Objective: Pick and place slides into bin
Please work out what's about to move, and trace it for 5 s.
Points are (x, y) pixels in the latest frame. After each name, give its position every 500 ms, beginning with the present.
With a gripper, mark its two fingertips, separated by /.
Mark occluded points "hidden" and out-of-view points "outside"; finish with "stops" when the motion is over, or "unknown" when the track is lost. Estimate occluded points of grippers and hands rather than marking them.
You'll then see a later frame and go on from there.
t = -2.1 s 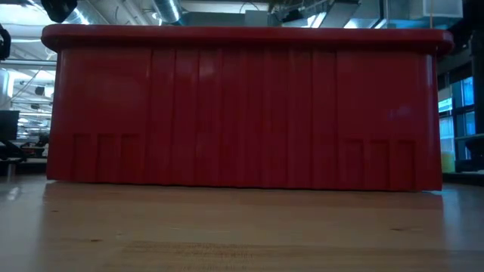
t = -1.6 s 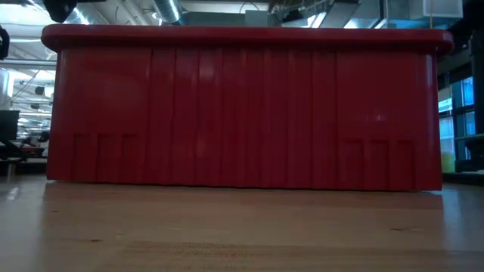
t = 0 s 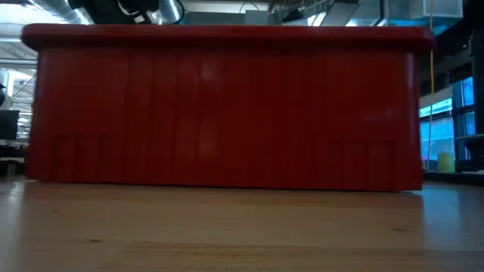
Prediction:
left gripper: (166, 73)/(174, 70) (168, 74)/(175, 71) (178, 74)/(187, 71) (180, 78)/(202, 75) (182, 79)/(212, 76) (188, 70)/(218, 67) (177, 51)/(205, 48) (153, 52)/(176, 49) (126, 61)/(148, 58) (106, 74)/(126, 71) (87, 94)/(107, 91)
right gripper: outside outside outside outside outside outside (333, 47)/(346, 44) (340, 64)/(355, 61) (347, 75)/(362, 72) (352, 86)/(367, 83) (358, 103)/(374, 100)

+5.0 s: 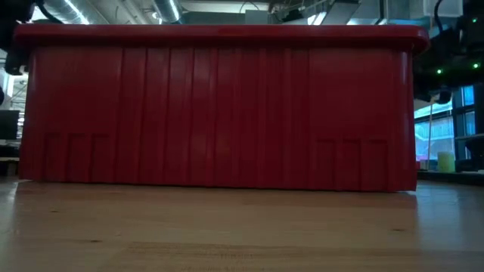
left gripper: (87, 94)/(107, 91) (82, 104)/(102, 101) stops
right gripper: (358, 103)/(374, 100) (361, 109)/(377, 106) (364, 108)/(379, 105) stops

